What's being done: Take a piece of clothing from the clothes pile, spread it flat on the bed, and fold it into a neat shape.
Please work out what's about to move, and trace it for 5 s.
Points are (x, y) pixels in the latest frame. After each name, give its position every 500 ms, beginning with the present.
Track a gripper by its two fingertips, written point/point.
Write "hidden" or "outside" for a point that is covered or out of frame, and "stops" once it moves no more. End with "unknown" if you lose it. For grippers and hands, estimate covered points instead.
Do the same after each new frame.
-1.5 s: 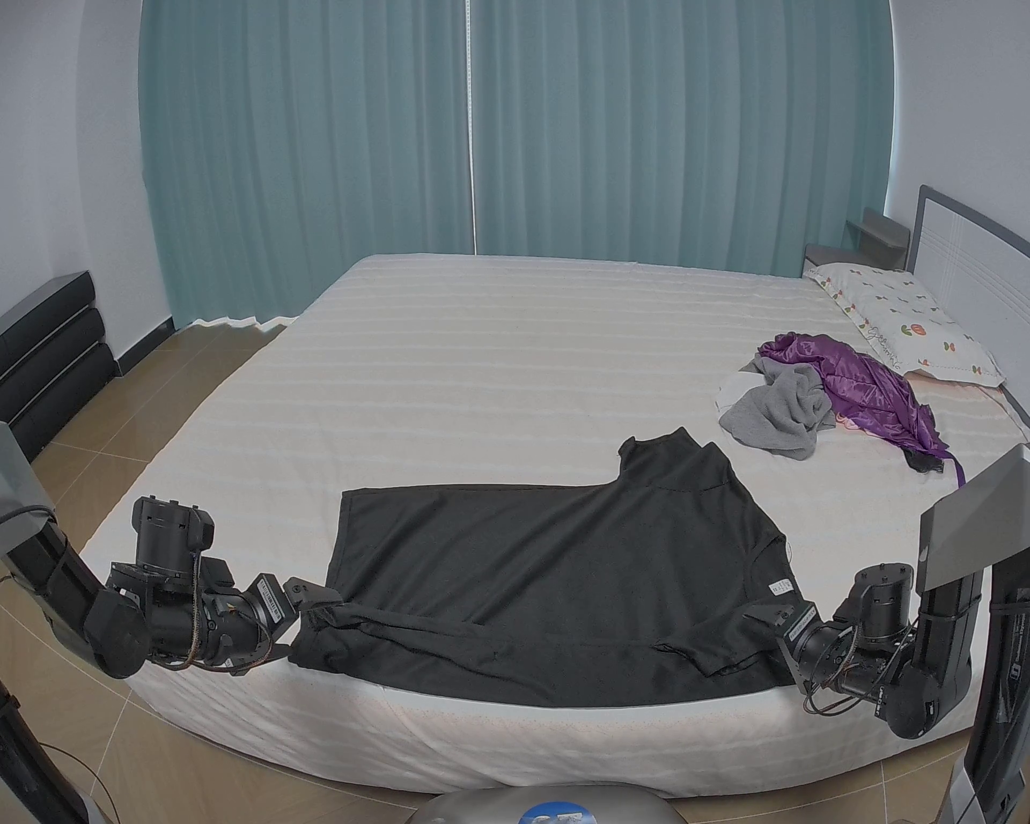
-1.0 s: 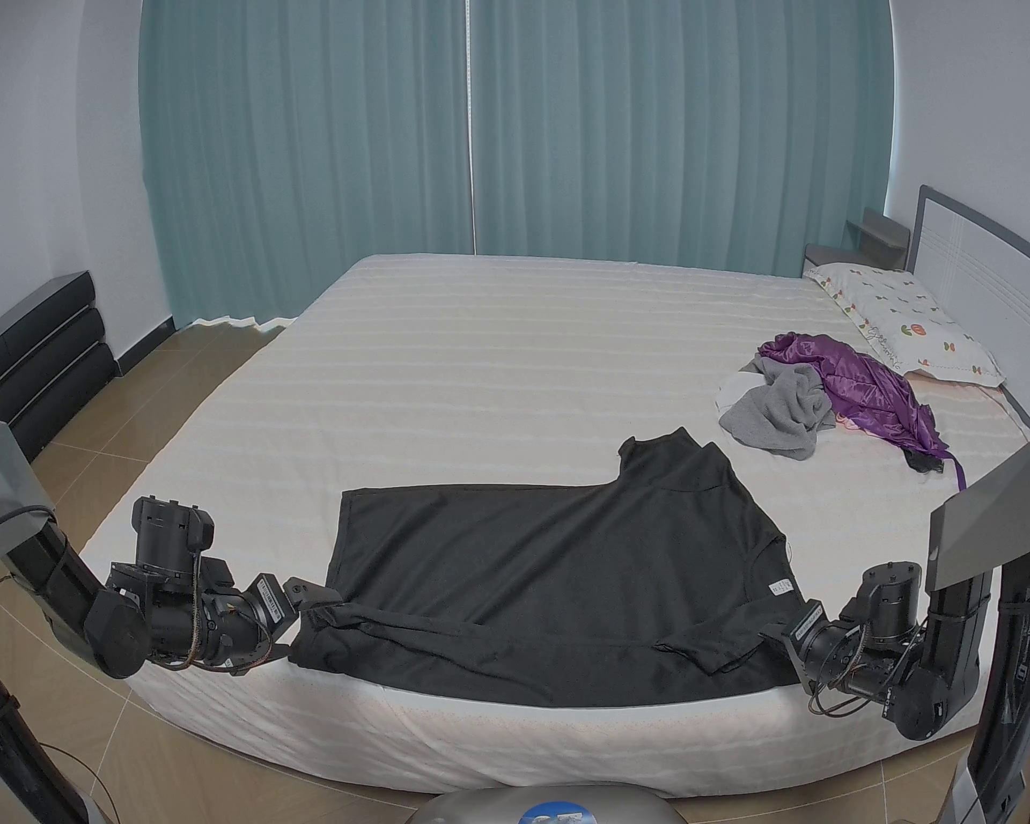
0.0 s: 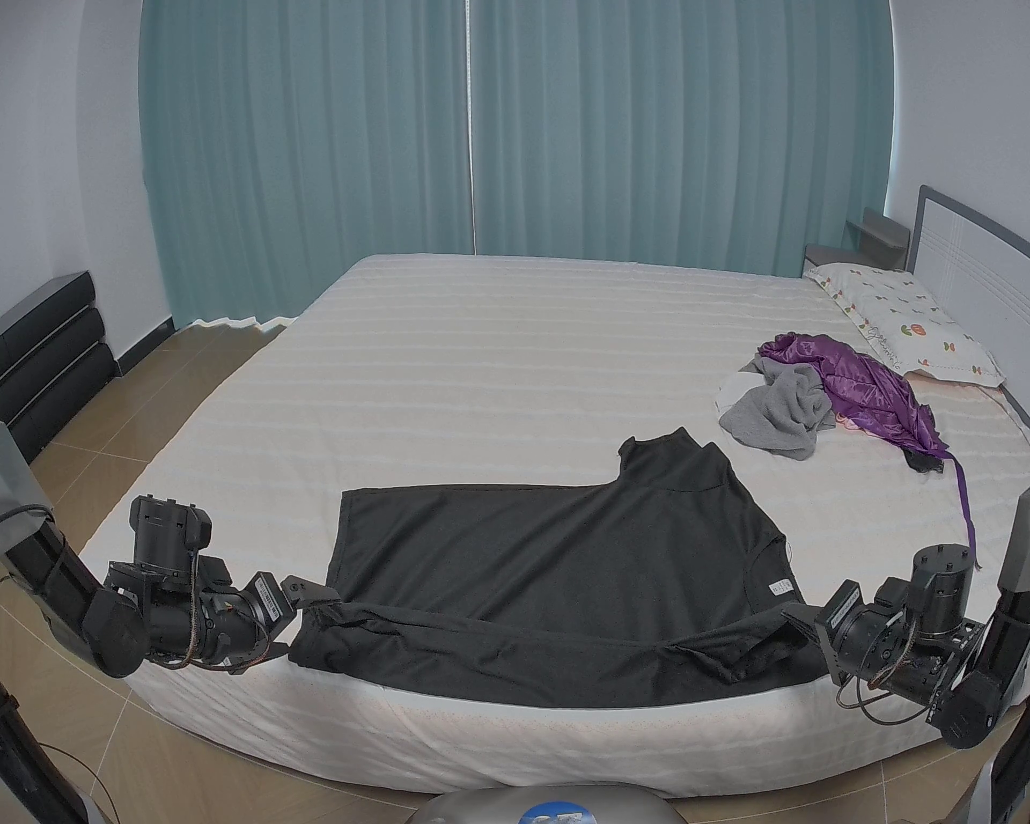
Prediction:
black T-shirt: (573, 583) (572, 583) (571, 583) (571, 598) stops
robot's left gripper: (287, 645)/(335, 596) (287, 645)/(335, 596) (285, 633)/(332, 582) (289, 639)/(336, 590) (314, 642)/(370, 600) (329, 653)/(390, 613) (331, 661)/(394, 625) (337, 656)/(400, 620) (335, 618)/(392, 577) (304, 578)/(347, 523) (296, 629)/(346, 582)
robot's right gripper: (788, 611)/(789, 614) (777, 632)/(798, 665) (779, 609)/(809, 662) (779, 608)/(809, 661) (776, 616)/(807, 668) (775, 619)/(806, 670) stops

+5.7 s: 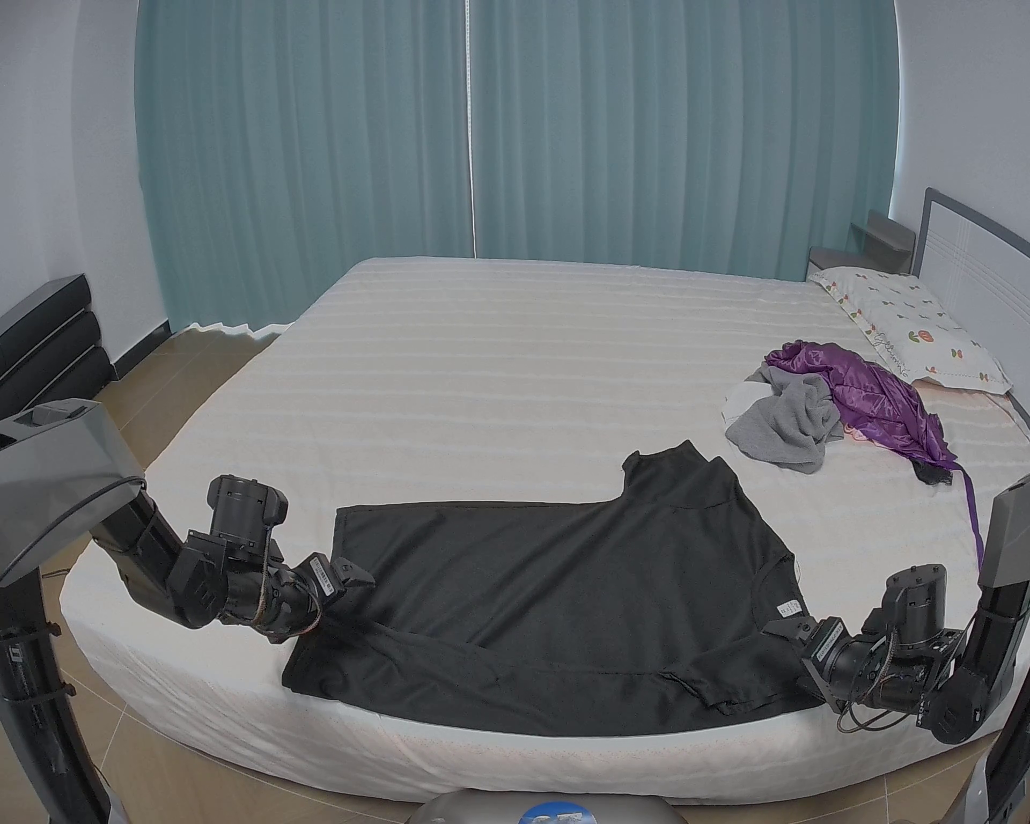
robot's left gripper: (314, 622)/(369, 580) (322, 594)/(325, 591) (302, 591)/(305, 588) (288, 616)/(334, 570) (294, 612)/(344, 596) (305, 596)/(339, 582) (307, 592)/(310, 591) stops
robot's right gripper: (768, 630)/(801, 680) (768, 630)/(801, 680) (769, 622)/(801, 672) (769, 614)/(800, 665) (773, 612)/(805, 660) (778, 602)/(809, 651) (773, 603)/(806, 639) (773, 628)/(809, 638) (757, 616)/(792, 626) (763, 622)/(797, 632) (781, 635)/(783, 635)

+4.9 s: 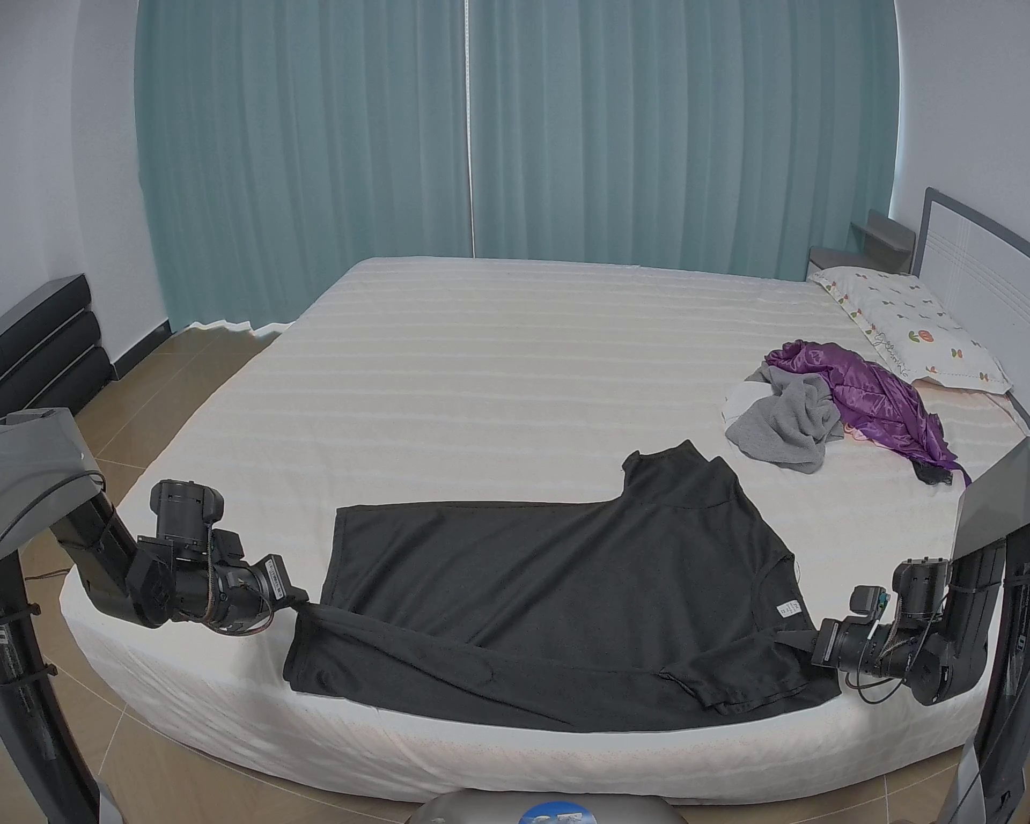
robot's left gripper: (302, 596)/(305, 595) (297, 600)/(300, 598) (287, 602)/(290, 600) (278, 610)/(281, 609) (271, 618)/(274, 617) (276, 602)/(279, 600) (281, 599)/(284, 597) (298, 600)/(301, 598) (310, 603)/(313, 602) (285, 617)/(337, 585) (287, 536)/(336, 499)
robot's right gripper: (778, 637)/(783, 638) (801, 638)/(803, 639) (826, 622)/(827, 623) (837, 621)/(838, 622) (853, 612)/(854, 613) (847, 614)/(848, 615) (827, 609)/(828, 610) (808, 601)/(809, 602) (796, 603)/(797, 604) (787, 588)/(809, 609) (782, 576)/(804, 616)

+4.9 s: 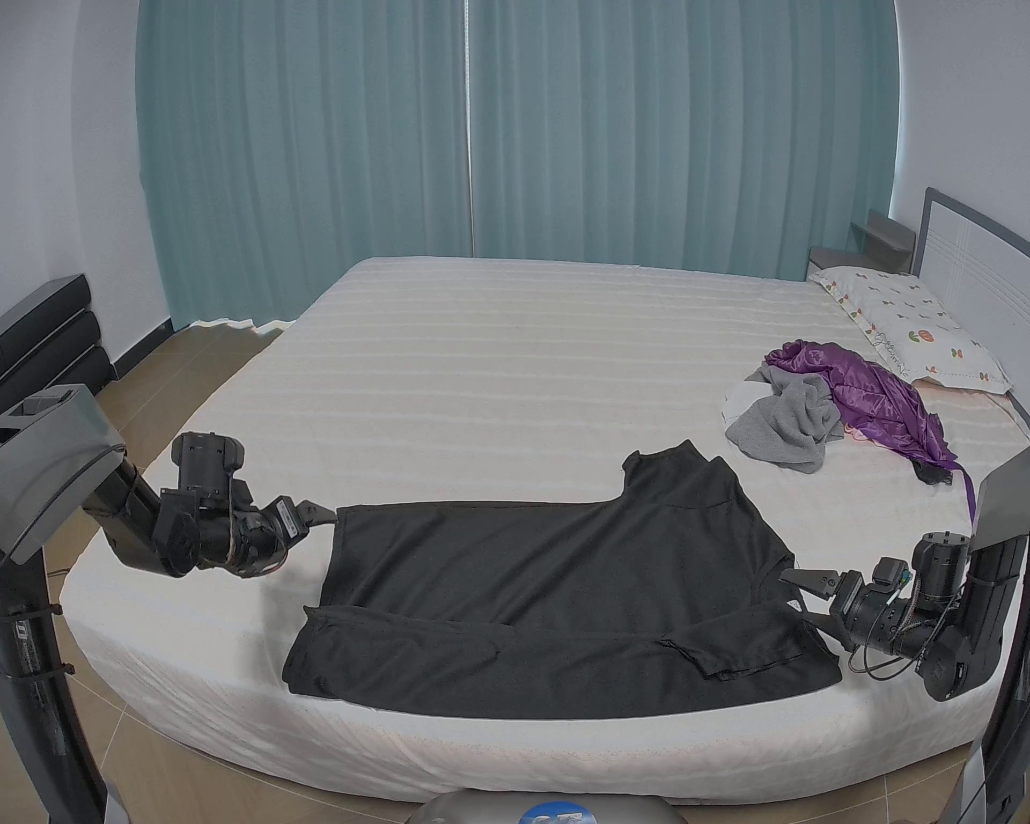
robot's left gripper: (282, 554)/(331, 518) (317, 516)/(362, 480) (331, 526)/(373, 490) (348, 520)/(359, 511) (351, 517)/(354, 515) (349, 520)/(351, 517) (348, 521)/(351, 519) (349, 522)/(351, 519) (346, 519)/(348, 516) (344, 517)/(347, 515) (338, 510)/(341, 508)
robot's right gripper: (785, 576)/(806, 615) (780, 580)/(802, 621) (775, 587)/(797, 627) (774, 589)/(796, 630) (769, 581)/(793, 619) (750, 541)/(779, 579) (742, 503)/(777, 541) (731, 481)/(768, 520) (727, 475)/(766, 509) (732, 485)/(750, 500) (753, 489)/(755, 491)

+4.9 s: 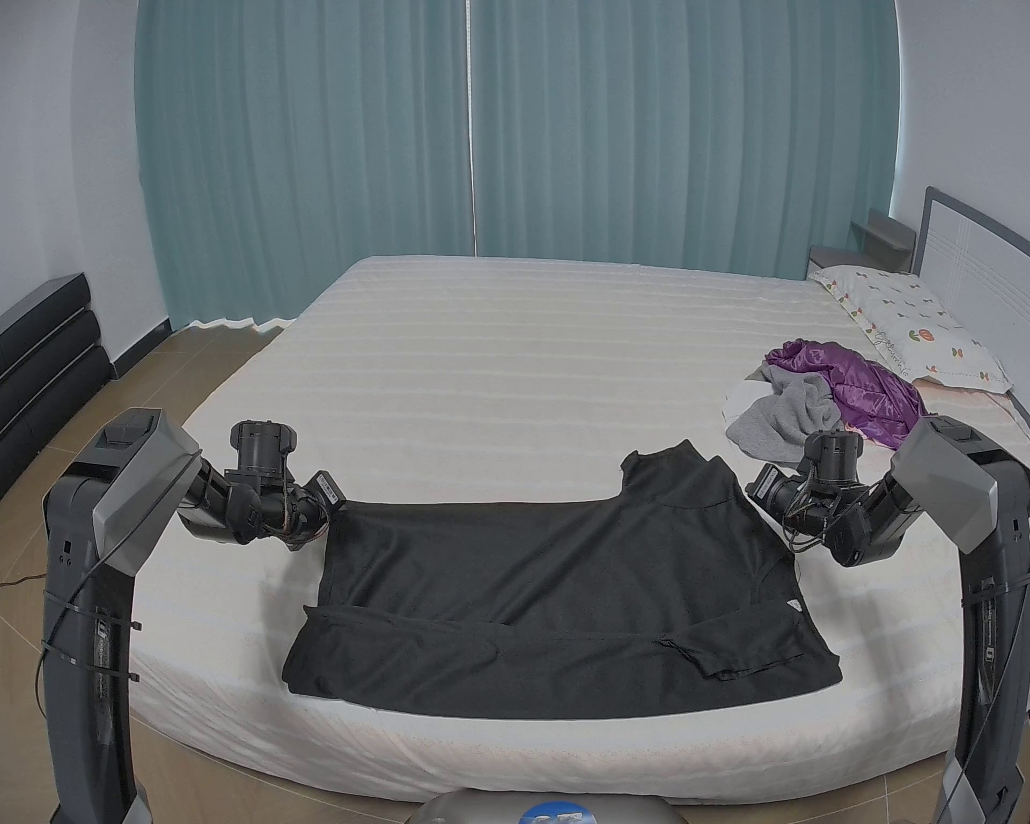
robot's left gripper: (339, 511)/(342, 508) (337, 511)/(339, 509) (338, 513)/(340, 510) (338, 511)/(340, 509) (333, 505)/(335, 502) (342, 497)/(344, 495) (329, 515)/(369, 475) (342, 510)/(369, 483) (345, 490)/(347, 487) (336, 475)/(339, 472) (325, 463)/(327, 460)
robot's right gripper: (749, 490)/(751, 492) (740, 480)/(762, 499) (729, 485)/(747, 500) (745, 490)/(747, 492) (767, 473)/(769, 475) (776, 477)/(778, 480) (773, 481)/(775, 484) (772, 485)/(774, 487) (773, 484)/(775, 486) (774, 480)/(776, 482) (769, 477)/(771, 479)

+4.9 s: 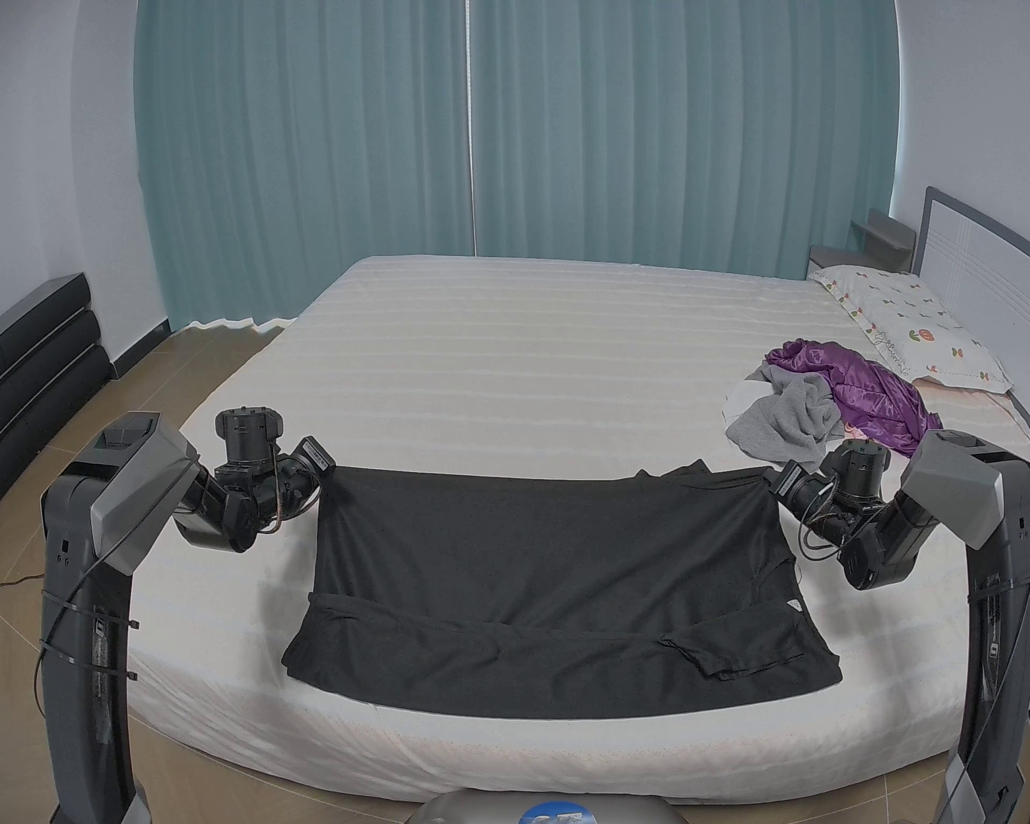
black T-shirt: (558, 587) (558, 591) (560, 591) (561, 595) (562, 604) (563, 614) (566, 622) stops
robot's left gripper: (326, 464)/(328, 461) (324, 464)/(326, 462) (326, 473)/(328, 470) (320, 485)/(322, 482) (311, 486)/(314, 484) (302, 521)/(304, 519) (296, 551)/(299, 549) (277, 587)/(323, 557) (287, 546)/(333, 512) (315, 557)/(346, 534) (324, 544)/(326, 542)
robot's right gripper: (770, 476)/(772, 477) (762, 475)/(764, 476) (765, 481)/(767, 483) (768, 493)/(770, 495) (778, 506)/(780, 508) (785, 540)/(787, 542) (790, 570)/(792, 571) (773, 577)/(803, 600) (776, 528)/(802, 565) stops

